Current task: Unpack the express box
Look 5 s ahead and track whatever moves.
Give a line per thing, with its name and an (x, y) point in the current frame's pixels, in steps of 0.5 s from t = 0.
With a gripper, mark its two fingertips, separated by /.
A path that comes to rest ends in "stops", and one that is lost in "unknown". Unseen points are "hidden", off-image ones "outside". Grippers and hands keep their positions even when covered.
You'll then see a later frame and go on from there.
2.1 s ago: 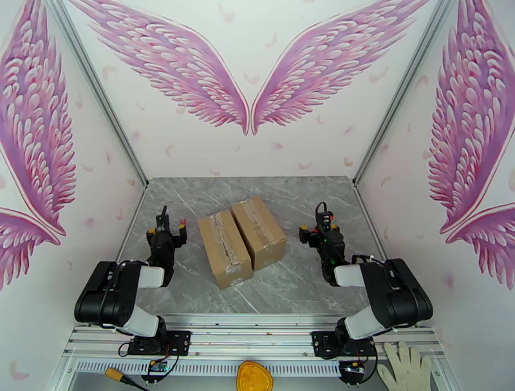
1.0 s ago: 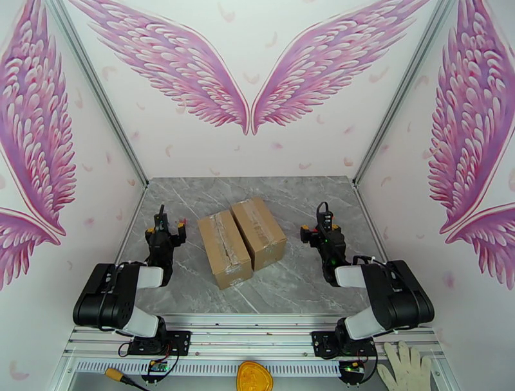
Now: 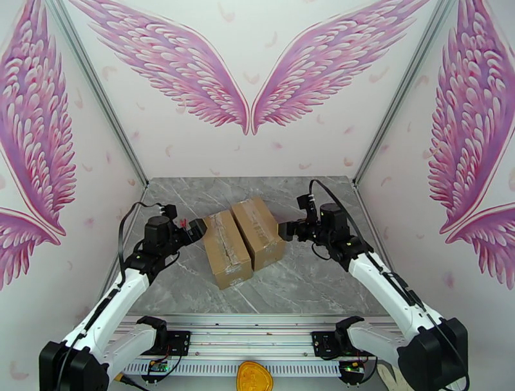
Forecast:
cardboard box with wrinkled tape: (225, 249) (231, 244) (236, 239) (241, 234) stops
cardboard box with pinkish tape: (259, 233) (264, 221) (269, 210) (274, 199) stops
left gripper: (187, 226)/(201, 224) (201, 221)/(214, 222) (216, 216)/(226, 219) (231, 211)/(239, 216) (232, 220)/(239, 226) (233, 230)/(239, 235) (215, 217)/(232, 225) (207, 204)/(229, 213) (204, 200)/(226, 209) (202, 198)/(223, 207) (202, 197)/(224, 205)
right gripper: (281, 230)/(295, 224) (271, 224)/(283, 219) (262, 218)/(271, 213) (253, 212)/(258, 208) (248, 216)/(253, 210) (243, 219)/(248, 213) (286, 217)/(300, 209) (315, 220)/(333, 211) (315, 220)/(334, 220) (315, 218)/(332, 224) (316, 220)/(329, 226)

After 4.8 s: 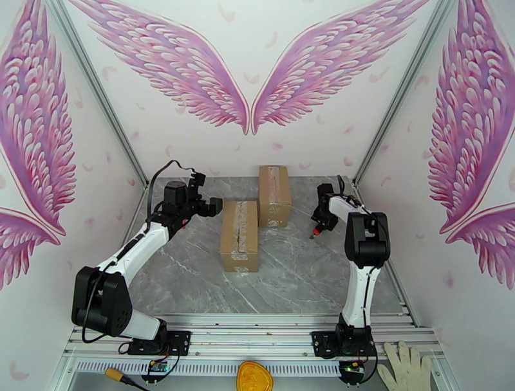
red and black utility knife: (323, 224) (323, 225) (316, 217) (306, 194) (298, 190) (293, 191) (292, 191) (288, 190) (295, 205) (300, 201) (303, 200)
left gripper: (201, 196)/(223, 205) (204, 197)/(225, 205) (215, 199)/(237, 208) (252, 196)/(271, 208) (268, 198)/(285, 211) (276, 200)/(290, 213) (281, 202)/(288, 209) (279, 201)/(284, 207) (283, 206)/(287, 213) (282, 200)/(287, 208) (273, 192)/(286, 214)
right gripper: (315, 220)/(330, 225) (318, 221)/(327, 226) (312, 212)/(320, 215) (300, 195)/(310, 192) (293, 192)/(302, 189) (288, 193)/(298, 190) (285, 195)/(297, 190) (303, 194)/(313, 190) (307, 190)/(318, 195) (310, 194)/(315, 199) (311, 193)/(316, 198)

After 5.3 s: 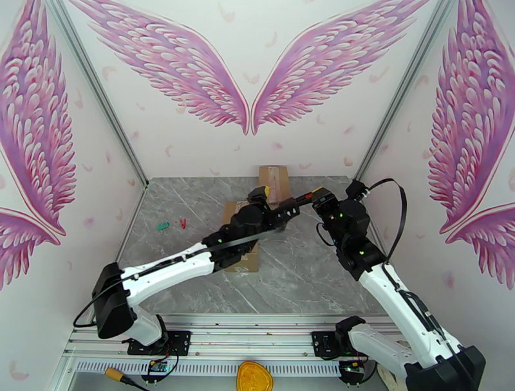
red and black utility knife: (304, 200) (296, 195) (286, 196) (283, 197) (282, 196) (285, 191) (290, 190) (292, 193) (293, 196) (277, 199) (266, 199)
left gripper: (267, 187)/(285, 217) (258, 186)/(272, 205) (267, 198)/(276, 211) (270, 204)/(278, 214) (272, 206)/(278, 214) (275, 204)/(282, 213) (279, 205)/(285, 214) (272, 204)/(280, 214) (238, 202)/(248, 212) (228, 224)/(235, 229) (235, 240)/(242, 245)
right gripper: (311, 192)/(316, 198) (301, 188)/(307, 186) (290, 188)/(296, 182) (284, 188)/(290, 181) (281, 190)/(288, 182) (278, 197)/(288, 185) (278, 200)/(290, 191) (280, 199)/(290, 193) (282, 199)/(291, 195) (268, 205)/(277, 201) (257, 205)/(266, 201)

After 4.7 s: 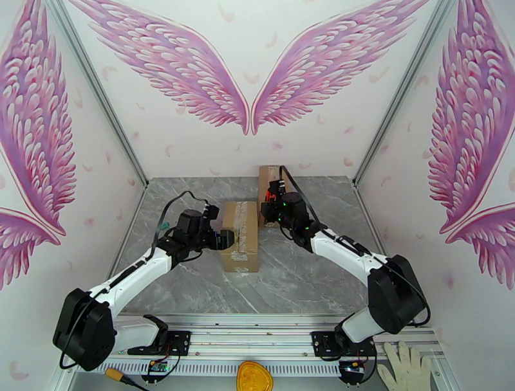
red and black utility knife: (270, 200) (263, 198) (251, 198) (239, 198) (231, 197) (228, 198) (228, 200) (228, 202) (228, 205) (231, 208) (232, 207)
left gripper: (229, 232)/(236, 237) (239, 245)/(246, 250) (230, 229)/(237, 233) (221, 212)/(227, 217) (216, 204)/(222, 208) stops
right gripper: (262, 207)/(270, 203) (254, 204)/(263, 200) (242, 200)/(251, 198) (230, 197)/(239, 196) (222, 193)/(231, 193) (221, 194)/(230, 194) (221, 196)/(230, 195) (221, 199)/(230, 198) (221, 204)/(230, 202) (224, 207)/(233, 205) (225, 205)/(234, 204)

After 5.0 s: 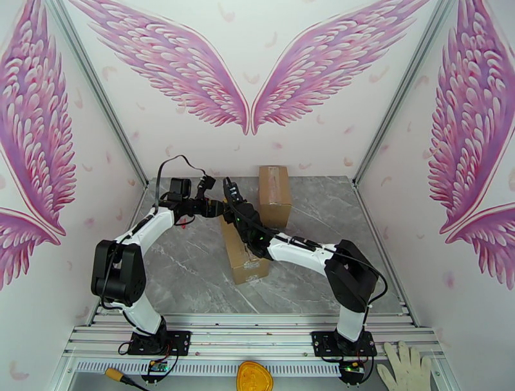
cardboard box with wrinkled tape: (245, 244) (245, 244) (247, 244) (250, 243) (253, 242) (254, 242) (256, 241) (257, 241) (260, 243) (262, 244) (263, 246)
red and black utility knife: (232, 207) (233, 206) (235, 207) (238, 212) (242, 218) (247, 221) (256, 226) (265, 233) (273, 236) (278, 238) (279, 240)
left gripper: (220, 204)/(226, 208) (223, 207)/(228, 212) (225, 208)/(229, 213) (227, 208)/(231, 213) (229, 209)/(234, 214) (230, 210)/(235, 215) (230, 210)/(235, 215) (233, 211)/(237, 216) (236, 213)/(240, 218) (238, 214)/(242, 219) (239, 216)/(242, 221)
right gripper: (225, 205)/(234, 204) (226, 204)/(235, 202) (228, 205)/(236, 203) (231, 209)/(240, 207) (235, 213)/(244, 211) (240, 216)/(249, 215) (248, 221)/(257, 219) (257, 227)/(265, 225) (265, 231)/(274, 229) (270, 234)/(278, 232) (270, 237)/(279, 234)

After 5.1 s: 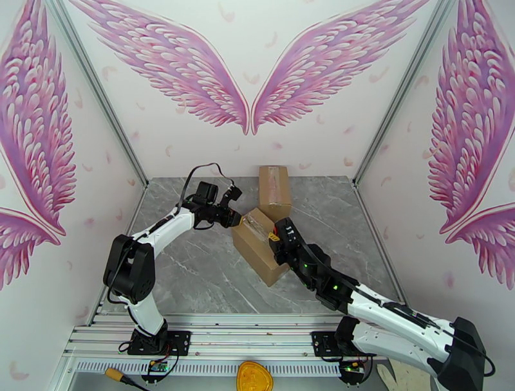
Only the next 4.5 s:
red and black utility knife: (278, 241) (275, 244) (277, 240) (278, 237) (278, 240) (279, 240) (278, 241) (280, 241) (283, 243) (289, 246)
right gripper: (270, 237)/(278, 234) (265, 242)/(272, 237) (266, 237)/(273, 233) (266, 231)/(274, 228) (268, 237)/(277, 233) (270, 238)/(279, 236) (270, 239)/(278, 237) (272, 240)/(280, 239) (274, 243)/(283, 241) (280, 246)/(289, 245)

